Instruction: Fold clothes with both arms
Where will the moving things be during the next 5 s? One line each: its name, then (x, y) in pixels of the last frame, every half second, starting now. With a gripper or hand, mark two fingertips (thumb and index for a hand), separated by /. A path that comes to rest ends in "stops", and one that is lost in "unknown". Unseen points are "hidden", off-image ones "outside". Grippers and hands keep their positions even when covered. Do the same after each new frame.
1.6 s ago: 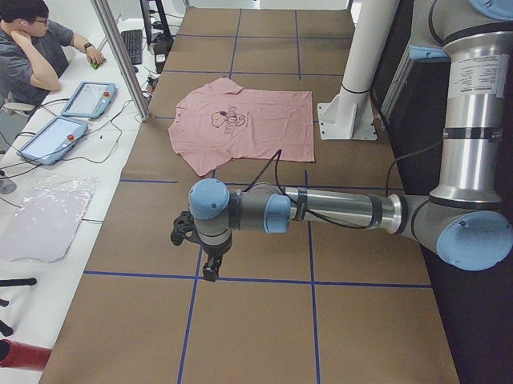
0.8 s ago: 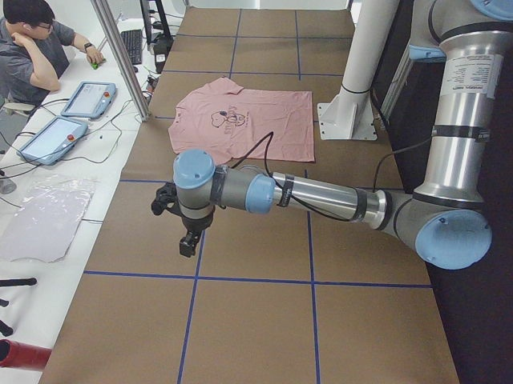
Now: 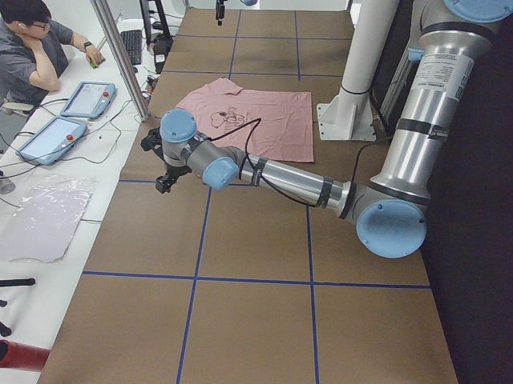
robot's left gripper: (169, 190)/(189, 172) (171, 189)/(186, 172) (173, 188)/(185, 171) (172, 189)/(185, 172) (173, 190)/(185, 172) (173, 190)/(185, 173) (173, 190)/(186, 173) (174, 190)/(186, 173) (173, 190)/(186, 173) (175, 187)/(186, 170) (194, 181)/(199, 164)
robot's right gripper: (220, 26)/(218, 21) (217, 55)/(216, 49) (224, 75)/(224, 68) (224, 80)/(225, 72) (223, 81)/(223, 74) (222, 81)/(222, 77) (219, 78)/(219, 78) (212, 85)/(212, 85) (204, 98)/(204, 97) (205, 104)/(205, 99) (220, 94)/(223, 85)

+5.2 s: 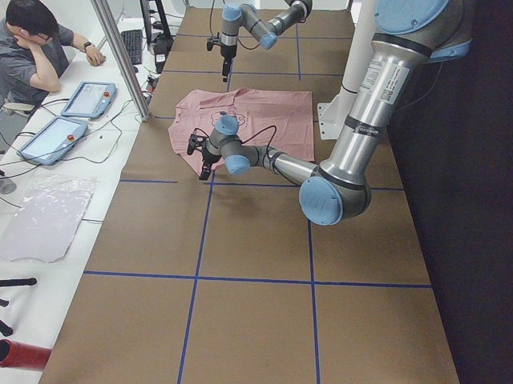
robot's left gripper: (201, 179)/(204, 163) (203, 182)/(206, 166) (203, 181)/(205, 169) (203, 175)/(204, 169) (207, 156)/(207, 156) (209, 128)/(209, 128) (208, 129)/(208, 127) (213, 124)/(213, 109) (235, 129)/(235, 112) (247, 139)/(247, 122) (248, 140)/(248, 123)
robot's right gripper: (225, 83)/(227, 74) (228, 74)/(230, 65) (228, 72)/(230, 64) (229, 73)/(231, 64) (229, 73)/(231, 64) (230, 72)/(232, 63) (233, 73)/(234, 64) (236, 74)/(237, 65) (264, 82)/(266, 74) (297, 94)/(299, 85) (304, 95)/(306, 86)

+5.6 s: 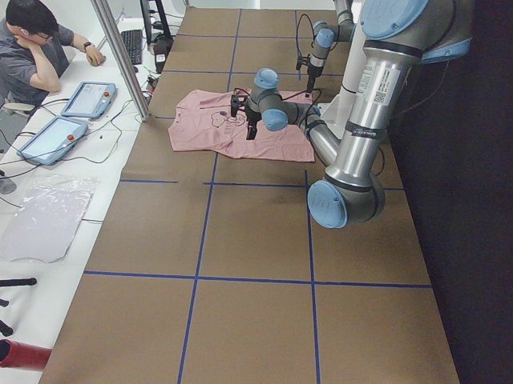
robot's left gripper: (248, 139)/(248, 122) (248, 139)/(248, 122) (248, 139)/(248, 122) (259, 148)/(258, 132) (297, 158)/(292, 142) (305, 160)/(300, 144) (307, 165)/(301, 150) (309, 165)/(305, 151) (309, 162)/(307, 156) (308, 156)/(308, 156) (311, 146)/(311, 146)
robot's right gripper: (306, 98)/(308, 89) (307, 98)/(308, 91) (308, 94)/(308, 94) (306, 91)/(306, 91) (306, 90)/(306, 90) (306, 90)/(306, 90) (306, 89)/(306, 89) (306, 89)/(306, 88) (306, 89)/(306, 88) (306, 88)/(306, 88) (311, 83)/(311, 83)

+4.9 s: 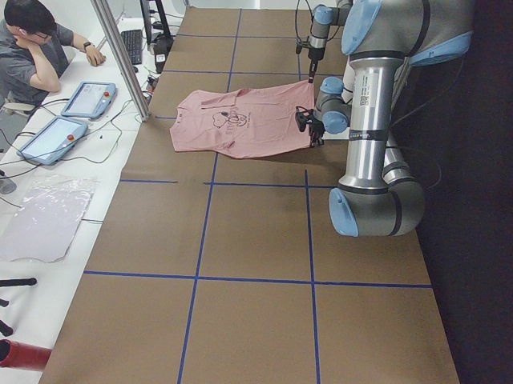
pink T-shirt: (244, 120) (255, 118) (263, 116) (256, 118) (249, 118) (243, 118) (236, 118) stops
hand on the right: (89, 62)/(96, 66) (89, 62)/(96, 66) (89, 61)/(97, 65) (92, 59)/(103, 59) (93, 58)/(105, 56) (94, 57)/(105, 55) (94, 56)/(106, 55) (94, 55)/(104, 56) (93, 55)/(101, 58) stops
robot's left gripper: (311, 147)/(311, 147) (318, 138)/(318, 138) (332, 132)/(332, 131) (317, 127)/(317, 127) (276, 126)/(276, 126) (238, 132)/(238, 132) (212, 138)/(212, 137) (207, 141)/(207, 141) (204, 144)/(204, 144) (203, 140)/(203, 140) (204, 144)/(203, 134)
robot's right gripper: (310, 84)/(310, 84) (323, 72)/(323, 72) (326, 69)/(326, 69) (300, 65)/(300, 65) (268, 65)/(268, 65) (243, 68)/(243, 68) (226, 69)/(226, 69) (218, 74)/(218, 74) (213, 77)/(213, 77) (211, 77)/(211, 77) (212, 80)/(215, 75)

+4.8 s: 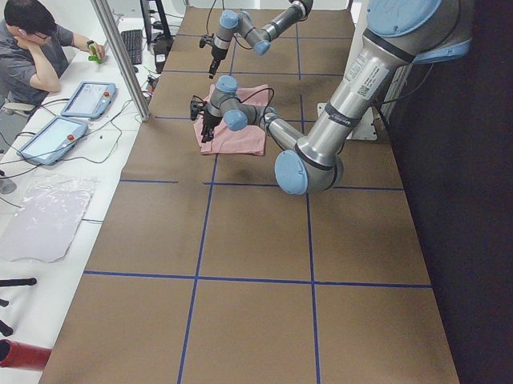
pink T-shirt: (232, 120) (232, 120) (232, 120) (232, 120) (232, 120) (245, 115) (259, 109) (270, 107) (277, 106) stops
robot's left gripper: (203, 142)/(203, 137) (206, 142)/(205, 127) (209, 137)/(207, 121) (213, 133)/(211, 118) (214, 134)/(212, 118) (214, 134)/(213, 118) (218, 127)/(216, 111) (227, 124)/(226, 108) (252, 127)/(248, 112) (277, 140)/(270, 127) (283, 144)/(276, 133)
robot's right gripper: (211, 79)/(213, 76) (224, 77)/(228, 71) (253, 85)/(257, 78) (263, 90)/(266, 82) (265, 90)/(266, 88) (271, 87)/(271, 87) (299, 84)/(299, 84) (326, 87)/(326, 87) (317, 84)/(318, 79) (300, 79)/(302, 74) (295, 78)/(298, 73)

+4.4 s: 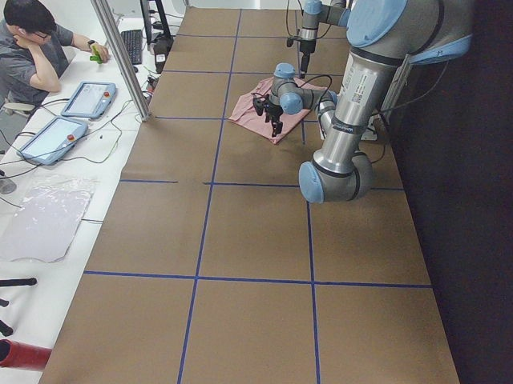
pink T-shirt: (277, 106) (277, 106) (277, 106) (276, 106) (276, 106) (266, 109) (256, 112) (247, 116) (240, 119) (236, 120) (234, 121)
robot's left gripper: (273, 137)/(267, 124) (283, 144)/(276, 132) (282, 145)/(276, 135) (279, 145)/(274, 137) (273, 140)/(273, 140) (253, 137)/(253, 137) (222, 136)/(222, 136) (203, 129)/(203, 128) (192, 131)/(192, 131) (186, 132)/(186, 130) (195, 130)/(194, 117)
robot's right gripper: (302, 79)/(304, 74) (296, 78)/(298, 73) (295, 77)/(297, 73) (295, 77)/(297, 73) (295, 78)/(297, 73) (295, 78)/(297, 73) (294, 77)/(297, 73) (293, 77)/(296, 73) (291, 77)/(294, 73) (289, 78)/(292, 73) (287, 78)/(290, 74)

